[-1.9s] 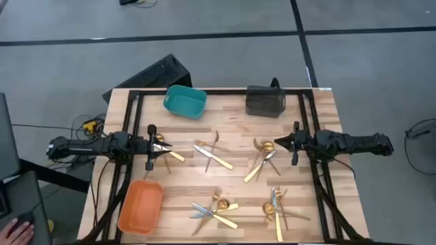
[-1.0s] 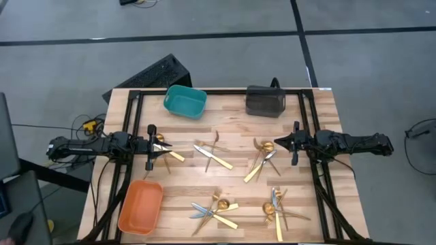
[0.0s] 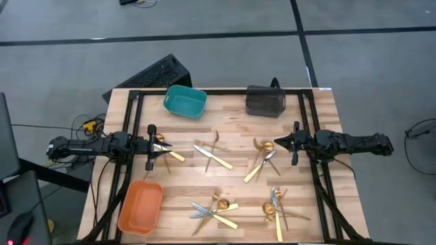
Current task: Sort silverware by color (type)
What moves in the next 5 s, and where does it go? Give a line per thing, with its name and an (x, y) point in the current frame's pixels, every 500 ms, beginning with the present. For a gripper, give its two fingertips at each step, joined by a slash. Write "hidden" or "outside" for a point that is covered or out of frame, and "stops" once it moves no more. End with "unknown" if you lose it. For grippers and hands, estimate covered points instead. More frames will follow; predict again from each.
robot's left gripper: (172, 147)/(172, 151) (172, 147)/(172, 151) (172, 147)/(172, 151) (172, 145)/(172, 149) (171, 142)/(172, 146) (166, 155)/(165, 160) (169, 148)/(168, 153) (173, 150)/(172, 154) (175, 143)/(175, 147) (172, 131)/(173, 134) (169, 127)/(171, 130)
robot's right gripper: (274, 141)/(274, 140) (274, 141)/(274, 140) (274, 141)/(274, 140) (274, 141)/(274, 140) (274, 139)/(274, 137) (275, 133)/(275, 133) (269, 130)/(269, 129) (262, 131)/(263, 129) (256, 127)/(258, 126) (252, 132)/(256, 128) (253, 141)/(257, 137)

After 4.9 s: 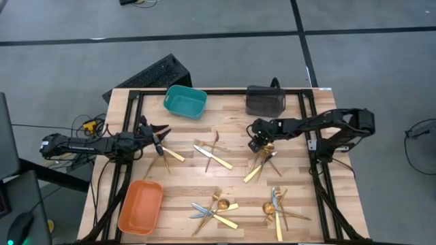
gold fork: (267, 157) (269, 160) (269, 161) (264, 154) hidden hidden hidden (260, 100) hidden hidden hidden
gold spoon: (264, 160) (265, 161) (266, 162) (263, 161) (266, 169) (268, 175) stops
silver knife with gold handle: (260, 167) (261, 168) (262, 168) (257, 170) (256, 174) stops
robot's left gripper: (169, 126)/(171, 130) (170, 128)/(172, 131) (171, 130)/(173, 133) (171, 130)/(173, 133) (173, 133)/(175, 136) (173, 133)/(174, 136) (172, 133)/(174, 136) (173, 127)/(175, 130) (174, 124)/(176, 128) (172, 116)/(175, 120) (159, 96)/(163, 99)
robot's right gripper: (253, 141)/(257, 137) (256, 143)/(261, 139) (256, 152)/(260, 147) (252, 148)/(252, 147) (231, 141)/(231, 140) (239, 104)/(239, 103) (246, 93)/(247, 92) (248, 92)/(250, 88) (224, 100)/(226, 96) (218, 92)/(219, 88) (219, 89)/(221, 86)

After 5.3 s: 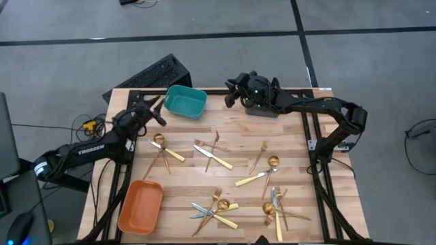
gold spoon: (268, 175) (268, 175) (268, 175) (268, 175) (268, 175) (268, 175) (268, 175) (268, 175) (268, 175) (269, 173) (271, 161)
robot's left gripper: (161, 97)/(164, 99) (175, 112)/(177, 115) (176, 113)/(178, 117) (174, 109)/(176, 113) (173, 107)/(175, 110) (180, 117)/(181, 120) (182, 128)/(183, 131) (188, 136)/(188, 140) (186, 132)/(187, 136) (185, 127)/(186, 131) (185, 121)/(186, 125)
robot's right gripper: (225, 82)/(228, 80) (217, 96)/(219, 93) (243, 118)/(245, 116) (256, 131)/(259, 129) (268, 145)/(271, 144) (267, 148)/(269, 146) (258, 150)/(265, 149) (259, 164)/(265, 163) (269, 170)/(274, 170) (269, 170)/(271, 170) (258, 139)/(258, 139)

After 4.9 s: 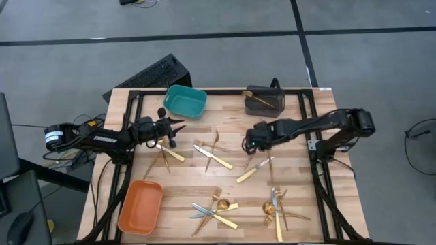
gold spoon: (271, 161) (271, 160) (272, 161) (267, 154) (260, 142) (253, 129) (253, 128) (252, 127) (252, 127) (250, 125) (243, 136)
robot's left gripper: (185, 121)/(186, 125) (190, 114)/(191, 118) (190, 111)/(191, 115) (194, 117)/(195, 121) (201, 120)/(201, 124) (217, 125)/(217, 130) (222, 113)/(223, 122) (234, 114)/(236, 123) (236, 113)/(238, 117) (233, 106)/(233, 106) (220, 105)/(220, 105)
robot's right gripper: (260, 144)/(260, 144) (245, 122)/(245, 122) (263, 155)/(270, 152) (267, 153)/(273, 152) (262, 145)/(262, 145) (243, 124)/(244, 124) (242, 123)/(243, 122) (243, 122)/(243, 122) (243, 122)/(243, 122) (241, 122)/(243, 120) (244, 116)/(245, 114)

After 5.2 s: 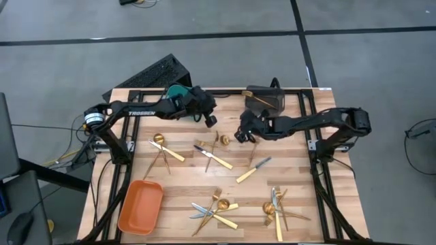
gold spoon: (240, 141) (240, 141) (240, 141) (241, 142) (245, 135) (244, 135) (249, 135) hidden hidden hidden (242, 132)
robot's left gripper: (216, 105)/(216, 105) (214, 115)/(215, 117) (214, 118)/(214, 121) (214, 118)/(215, 121) (216, 121)/(217, 124) (224, 125)/(226, 132) (223, 121)/(227, 129) (225, 125)/(228, 133) (224, 125)/(227, 133) (223, 125)/(226, 134) (218, 121)/(221, 129)
robot's right gripper: (241, 122)/(243, 120) (239, 136)/(241, 131) (239, 138)/(241, 133) (239, 145)/(240, 142) (240, 132)/(240, 132) (239, 133)/(239, 132) (237, 133)/(238, 132) (237, 130)/(239, 129) (242, 128)/(248, 126) (243, 132)/(245, 131) (234, 130)/(234, 130)

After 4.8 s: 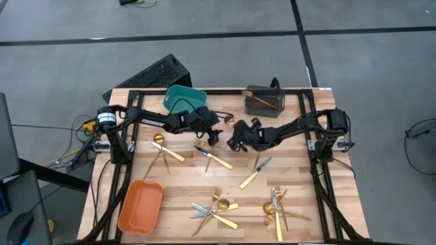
gold spoon: (243, 131) (241, 134) (243, 133) (219, 114) (199, 103) (182, 96) (165, 90) (165, 92) (165, 92) (158, 93) (155, 101)
teal plastic bin: (185, 101) (185, 101) (185, 101) (185, 102) (180, 102) (171, 103) (162, 104) (158, 104) stops
robot's left gripper: (219, 122)/(223, 130) (225, 124)/(226, 133) (228, 120)/(229, 124) (211, 107)/(211, 107) (176, 88)/(176, 88) (171, 90)/(171, 90) (149, 82)/(149, 82) (151, 94)/(151, 94) (146, 92)/(146, 92) (141, 93)/(141, 93) (134, 99)/(134, 99)

